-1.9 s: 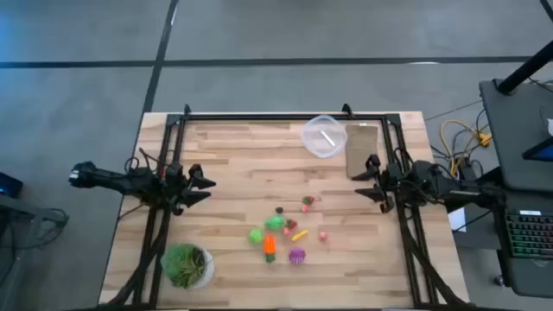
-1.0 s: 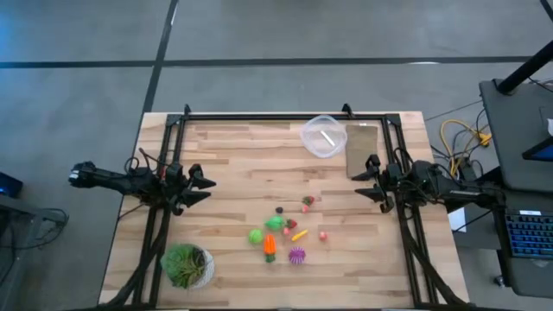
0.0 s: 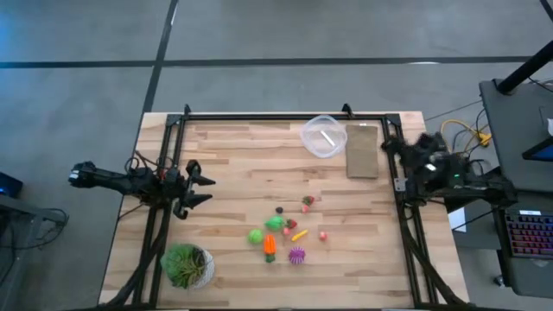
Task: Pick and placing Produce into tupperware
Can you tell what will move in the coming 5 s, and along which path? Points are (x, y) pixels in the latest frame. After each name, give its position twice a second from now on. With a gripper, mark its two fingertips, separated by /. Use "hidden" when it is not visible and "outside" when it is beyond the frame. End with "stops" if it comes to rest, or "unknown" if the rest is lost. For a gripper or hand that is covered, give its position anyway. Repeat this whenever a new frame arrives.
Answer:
clear plastic container: (324, 136) (324, 136) (324, 136) (324, 136) (324, 136) (319, 141) (314, 145) (308, 150) (287, 170) stops
robot's left gripper: (217, 184)/(215, 196) (200, 166)/(198, 179) (150, 149)/(137, 158) (197, 147)/(193, 152) (221, 167)/(223, 173) (227, 170)/(230, 177) (230, 172)/(234, 180) (223, 175)/(226, 183) (214, 170)/(218, 179) stops
robot's right gripper: (401, 141)/(390, 135) (350, 111)/(352, 108) (349, 116)/(359, 113) (329, 136)/(340, 128) (311, 148)/(322, 138) (307, 153)/(316, 144) (308, 151)/(313, 147) (292, 171)/(295, 169) (285, 198)/(286, 194) (283, 193)/(284, 185) (309, 200)/(314, 187)

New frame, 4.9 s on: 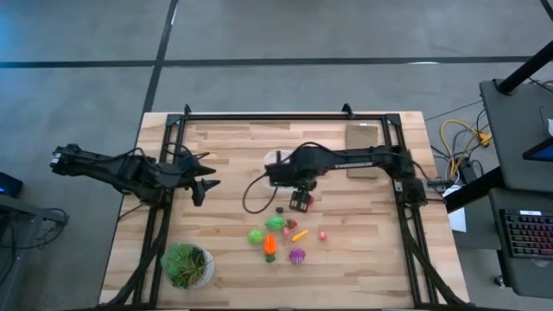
small pink toy fruit: (323, 236) (323, 236) hidden hidden hidden hidden hidden hidden hidden hidden (288, 182)
robot's left gripper: (216, 171)/(220, 180) (216, 173)/(220, 182) (219, 175)/(222, 185) (221, 178)/(226, 188) stops
robot's right gripper: (305, 197)/(308, 184) (321, 221)/(328, 211) (329, 229)/(334, 217) (322, 242)/(326, 230) (320, 242)/(324, 230) (319, 239)/(321, 234) (306, 205)/(309, 201) (292, 177)/(296, 173) (293, 183)/(296, 178) (295, 182)/(301, 171) (310, 198)/(316, 187)

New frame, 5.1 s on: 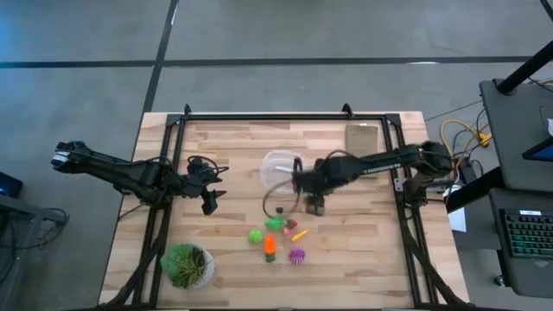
robot's right gripper: (313, 197)/(315, 185) (315, 204)/(312, 192) (311, 207)/(307, 196) (310, 208)/(306, 197) (312, 208)/(308, 197) (310, 206)/(308, 198) (312, 202)/(310, 194) (315, 187)/(315, 179) (292, 185)/(291, 177) (295, 180)/(295, 170) (293, 177)/(294, 164)

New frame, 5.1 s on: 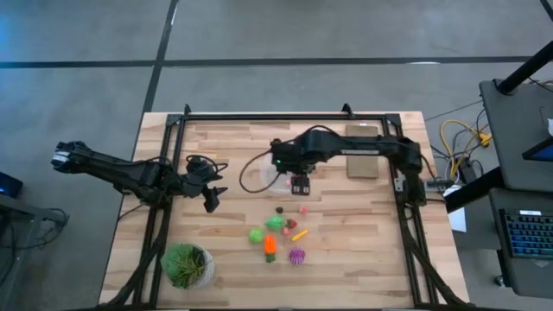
robot's right gripper: (298, 181)/(299, 167) (303, 211)/(303, 197) (303, 215)/(305, 202) (305, 216)/(306, 203) (303, 215)/(304, 204) (301, 214)/(303, 203) (300, 215)/(301, 207) (297, 209)/(298, 204) (289, 177)/(291, 173) (287, 166)/(288, 161) (285, 167)/(288, 157)

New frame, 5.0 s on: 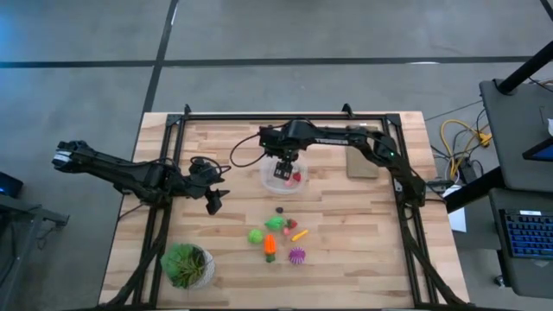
robot's left gripper: (225, 181)/(229, 190) (225, 181)/(230, 191) (234, 182)/(237, 193) (240, 184)/(244, 194) (249, 204)/(248, 216) (244, 212)/(246, 223) (247, 228)/(254, 234) (251, 229)/(259, 233) (260, 238)/(267, 242) (250, 232)/(260, 239) (248, 230)/(260, 237)
robot's right gripper: (285, 167)/(288, 157) (290, 158)/(295, 146) (316, 168)/(323, 158) (333, 167)/(341, 159) (335, 174)/(342, 167) (335, 176)/(342, 167) (339, 178)/(345, 168) (343, 175)/(349, 165) stops

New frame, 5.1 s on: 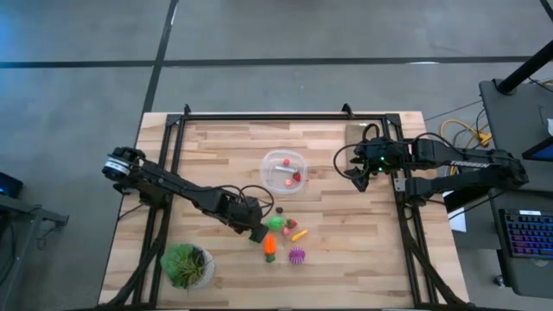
robot's left gripper: (251, 230)/(262, 237) (247, 223)/(260, 231) (250, 229)/(263, 238) (250, 230)/(263, 239) (249, 231)/(262, 240) (250, 232)/(262, 241) (249, 233)/(260, 241) (253, 233)/(263, 240) (257, 213)/(268, 220) (266, 184)/(276, 191) (267, 158)/(277, 166)

